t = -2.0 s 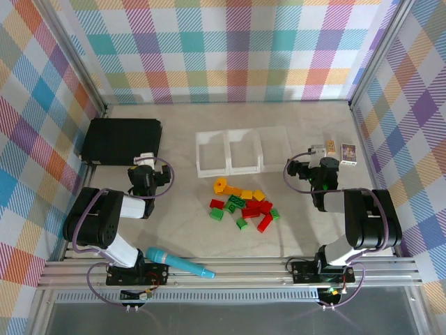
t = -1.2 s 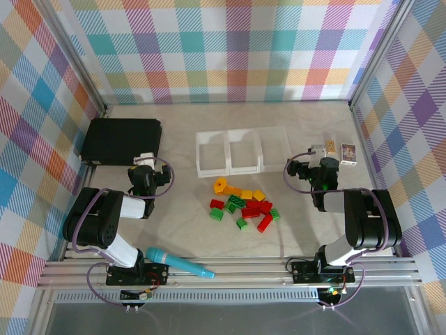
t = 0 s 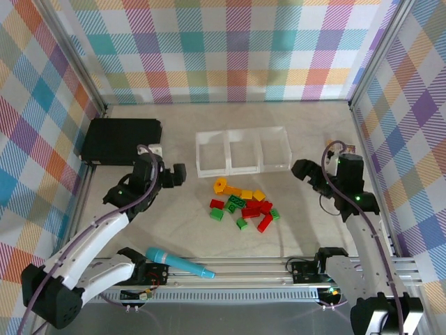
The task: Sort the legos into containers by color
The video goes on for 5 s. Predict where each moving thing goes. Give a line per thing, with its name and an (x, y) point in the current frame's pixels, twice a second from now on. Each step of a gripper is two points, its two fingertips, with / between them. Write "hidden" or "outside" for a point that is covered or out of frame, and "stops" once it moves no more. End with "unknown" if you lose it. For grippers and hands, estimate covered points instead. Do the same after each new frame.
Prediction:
small yellow lego brick: (259, 195) hidden hidden hidden (265, 195) (269, 192) (268, 193) hidden hidden (273, 151) (272, 151)
robot's left gripper: (152, 168)/(179, 166) (155, 192)/(180, 190) (155, 196)/(180, 193) (156, 196)/(181, 194) (156, 197)/(181, 194) (155, 197)/(180, 194) (154, 198)/(179, 195) (155, 199)/(180, 196) (157, 200)/(182, 197) (158, 199)/(183, 197) (155, 198)/(180, 195)
robot's right gripper: (294, 167)/(311, 178) (258, 197)/(278, 197) (255, 198)/(271, 186) (255, 200)/(268, 188) (256, 195)/(268, 185) (263, 191)/(277, 184) (261, 194)/(273, 189) (264, 192)/(269, 189) (269, 161)/(275, 160) (271, 148)/(277, 147) (268, 151)/(274, 150)

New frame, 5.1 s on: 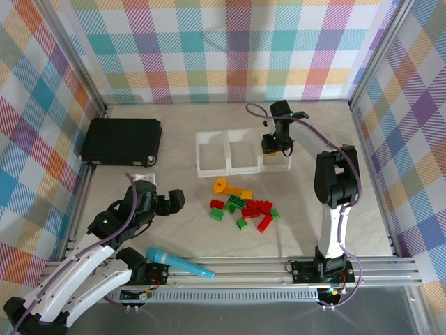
small yellow lego brick: (247, 195) (247, 195) (247, 195) (247, 195) (247, 195) (247, 195) (249, 195) (253, 192) (259, 174) (265, 155) (271, 140)
robot's left gripper: (155, 197)/(180, 194) (158, 198)/(183, 196) (160, 200)/(185, 198) (160, 201)/(185, 199) stops
robot's right gripper: (267, 151)/(275, 149) (266, 146)/(280, 144) (270, 163)/(287, 168) (248, 188)/(266, 193) (237, 188)/(255, 192) (240, 194)/(256, 196) (244, 195)/(256, 196) (247, 191)/(257, 191) (265, 154)/(275, 156) (270, 135)/(279, 137) (266, 138)/(275, 139)

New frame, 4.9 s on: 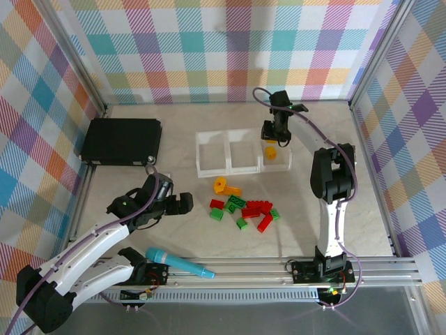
small green lego brick: (275, 214) (275, 214) (275, 214) (275, 214) (275, 214) (275, 214) (276, 214) (279, 216) (282, 218) (281, 216) (276, 198)
robot's right gripper: (266, 137)/(275, 138) (264, 134)/(277, 136) (266, 136)/(281, 139) (271, 173)/(286, 178) (271, 201)/(284, 204) (272, 210)/(283, 212) (269, 212)/(280, 214) (270, 210)/(279, 211) (277, 214)/(287, 215) (278, 216)/(286, 217) (273, 197)/(279, 198)

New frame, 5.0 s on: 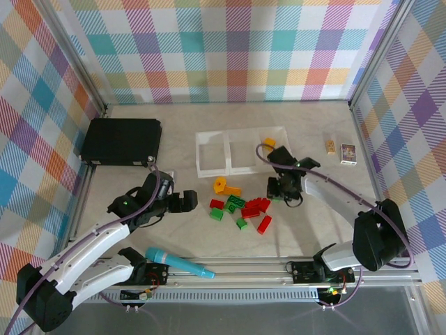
small green lego brick: (276, 198) (246, 158) (238, 154) (237, 162) (237, 164) (237, 164) (237, 164) (237, 164) hidden (237, 164) (237, 164)
robot's left gripper: (169, 199)/(193, 198) (178, 193)/(202, 192) (183, 191)/(206, 190) (183, 194)/(206, 194) (189, 205)/(214, 209) (204, 210)/(221, 218) (209, 213)/(223, 220) (215, 211)/(224, 216) (234, 175)/(243, 180) (235, 150)/(244, 153) (242, 143)/(251, 147)
robot's right gripper: (272, 196)/(279, 197) (241, 157)/(247, 158) (234, 155)/(241, 155) (234, 155)/(248, 155) (254, 160)/(275, 164) (281, 181)/(304, 188) (280, 183)/(303, 189) (281, 187)/(305, 193) (287, 188)/(311, 195) (288, 193)/(312, 200) (289, 195)/(313, 202)

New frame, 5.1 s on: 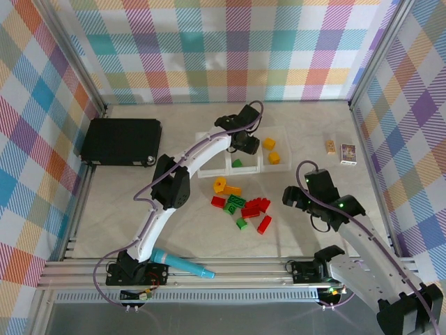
long red lego brick: (264, 225) (264, 225) (264, 225) (264, 225) (264, 225) (265, 225) (264, 223) (248, 199) (225, 164) (217, 152) (215, 158)
robot's left gripper: (241, 143)/(251, 147) (236, 136)/(252, 140) (215, 142)/(239, 147) (190, 181)/(213, 187) (187, 184)/(210, 190) (185, 187)/(208, 191) (183, 189)/(207, 192) (172, 186)/(196, 188) (167, 189)/(192, 187) (163, 195)/(188, 191) (160, 199)/(185, 194)
robot's right gripper: (289, 196)/(313, 203) (289, 197)/(313, 204) (280, 201)/(301, 210) (269, 215)/(290, 225) (262, 219)/(280, 226) (262, 220)/(275, 226) (263, 222)/(270, 225) (245, 192)/(251, 194) (219, 158)/(225, 158) (204, 145)/(209, 144) (201, 151)/(210, 149)

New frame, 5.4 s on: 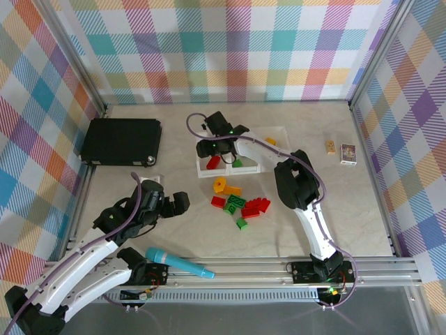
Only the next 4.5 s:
red lego brick: (264, 205) (264, 205) (264, 205) (264, 205) (264, 206) (263, 206) (269, 210) (274, 212) (270, 202) (245, 156)
robot's left gripper: (161, 203)/(185, 198) (170, 205)/(193, 202) (174, 203)/(198, 201) (177, 200)/(201, 200) (176, 200)/(201, 199) (176, 200)/(201, 199) (177, 200)/(201, 199) (177, 200)/(201, 200) (172, 199)/(197, 197) (168, 201)/(192, 197)
robot's right gripper: (202, 151)/(214, 149) (225, 142)/(244, 143) (266, 185)/(285, 192) (268, 200)/(284, 208) (261, 194)/(279, 201) (263, 197)/(277, 202) (268, 205)/(278, 209) (270, 208)/(279, 211) (265, 193)/(273, 195) (230, 143)/(238, 144)

